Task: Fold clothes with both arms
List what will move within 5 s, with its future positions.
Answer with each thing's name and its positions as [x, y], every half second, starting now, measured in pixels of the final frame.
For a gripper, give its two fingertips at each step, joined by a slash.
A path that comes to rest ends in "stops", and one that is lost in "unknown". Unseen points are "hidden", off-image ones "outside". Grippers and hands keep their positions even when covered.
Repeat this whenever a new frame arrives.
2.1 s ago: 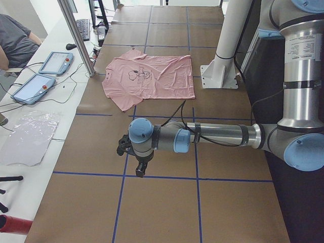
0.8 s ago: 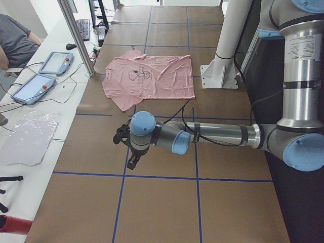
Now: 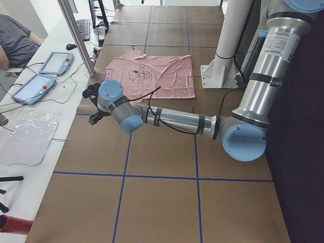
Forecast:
robot's left gripper: [96, 121]/[110, 111] [109, 112]/[120, 102] [109, 111]/[121, 101] [110, 110]/[121, 101] [110, 111]/[121, 101] [110, 111]/[121, 101] [110, 111]/[121, 102] [110, 111]/[122, 102] [110, 111]/[122, 102] [110, 112]/[121, 102] [113, 107]/[121, 97]
robot's right gripper: [142, 5]/[141, 1] [134, 19]/[134, 15] [130, 38]/[132, 34] [132, 47]/[133, 44] [133, 49]/[134, 46] [133, 51]/[134, 48] [133, 50]/[134, 49] [130, 48]/[130, 48] [130, 54]/[130, 54] [127, 57]/[129, 54] [123, 45]/[125, 40]

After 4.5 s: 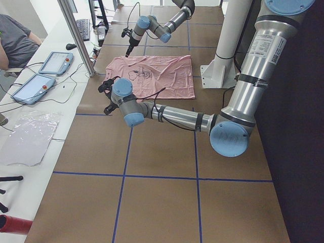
robot's left gripper: [110, 112]/[121, 102] [113, 107]/[121, 97] [121, 105]/[124, 98] [122, 110]/[124, 105] [124, 112]/[125, 107] [124, 112]/[125, 108] [124, 106]/[124, 106] [125, 92]/[125, 92] [128, 82]/[128, 81] [128, 81]/[129, 75] [139, 74]/[142, 65]
robot's right gripper: [127, 57]/[129, 53] [123, 44]/[124, 39] [126, 33]/[126, 29] [127, 33]/[127, 29] [127, 33]/[127, 29] [127, 33]/[127, 29] [127, 33]/[127, 29] [127, 33]/[127, 29] [127, 33]/[127, 29] [127, 33]/[127, 29] [137, 36]/[138, 33]

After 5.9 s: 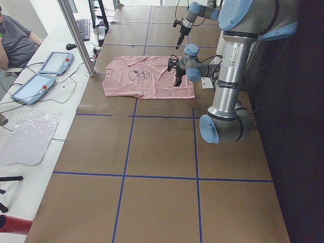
robot's left gripper: [175, 86]/[176, 76] [186, 97]/[186, 89] [190, 98]/[190, 93] [192, 99]/[191, 94] [192, 97]/[192, 97] [192, 96]/[192, 96] [192, 95]/[192, 95] [192, 95]/[192, 95] [192, 94]/[192, 94] [192, 94]/[192, 93] [193, 87]/[193, 87]
robot's right gripper: [177, 49]/[178, 45] [180, 50]/[181, 47] [180, 50]/[181, 47] [180, 50]/[181, 47] [180, 50]/[182, 47] [183, 54]/[184, 51] [187, 57]/[188, 53] [189, 57]/[190, 54] [189, 58]/[190, 55] [189, 57]/[189, 57] [189, 54]/[189, 54]

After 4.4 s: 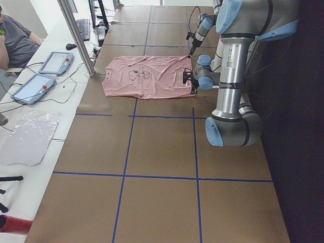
robot's left gripper: [192, 94]/[192, 94] [192, 90]/[192, 90] [195, 72]/[195, 72] [192, 57]/[192, 57] [173, 66]/[173, 66] [154, 73]/[154, 73] [139, 79]/[139, 79] [121, 94]/[122, 91] [118, 96]/[123, 88] [135, 94]/[139, 85] [157, 96]/[159, 88]
robot's right gripper: [189, 58]/[189, 56] [188, 56]/[188, 56] [191, 42]/[191, 42] [192, 31]/[192, 30] [176, 36]/[176, 35] [155, 39]/[155, 39] [143, 44]/[143, 44] [128, 50]/[129, 49] [125, 50]/[128, 44] [130, 47]/[132, 41] [131, 46]/[133, 40]

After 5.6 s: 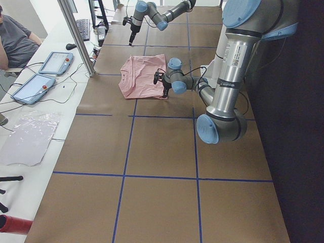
pink printed T-shirt: [144, 77] [144, 77] [144, 78] [143, 78] [141, 80] [133, 86] [126, 92] [125, 93] stops
robot's left gripper: [163, 97]/[164, 93] [164, 98]/[165, 94] [165, 99]/[165, 95] [165, 96]/[165, 96] [156, 100]/[156, 100] [121, 109]/[121, 109] [97, 111]/[97, 111] [98, 110]/[103, 105] [100, 107]/[107, 99] stops
robot's right gripper: [131, 46]/[133, 40] [131, 46]/[133, 40] [131, 46]/[134, 40] [131, 46]/[134, 40] [131, 46]/[134, 40] [131, 46]/[134, 41] [131, 46]/[134, 41] [132, 52]/[135, 46] [137, 66]/[140, 61] [142, 73]/[144, 69] [145, 76]/[146, 73]

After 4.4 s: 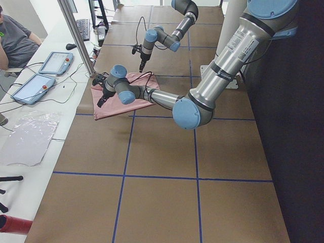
pink printed T-shirt: [124, 94] [124, 94] [124, 94] [128, 91] [133, 89] [138, 86] [149, 79] [154, 77] stops
robot's left gripper: [100, 107]/[108, 98] [100, 107]/[108, 99] [101, 107]/[108, 99] [102, 107]/[109, 99] [102, 106]/[109, 98] [104, 104]/[111, 96] [110, 98]/[116, 89] [141, 87]/[144, 77] [172, 85]/[172, 74] [182, 90]/[181, 83] [186, 92]/[186, 85]
robot's right gripper: [141, 72]/[143, 68] [144, 75]/[146, 72] [145, 76]/[147, 73] [146, 76]/[147, 73] [147, 73]/[147, 73] [157, 66]/[157, 66] [173, 62]/[173, 62] [179, 62]/[179, 62] stops

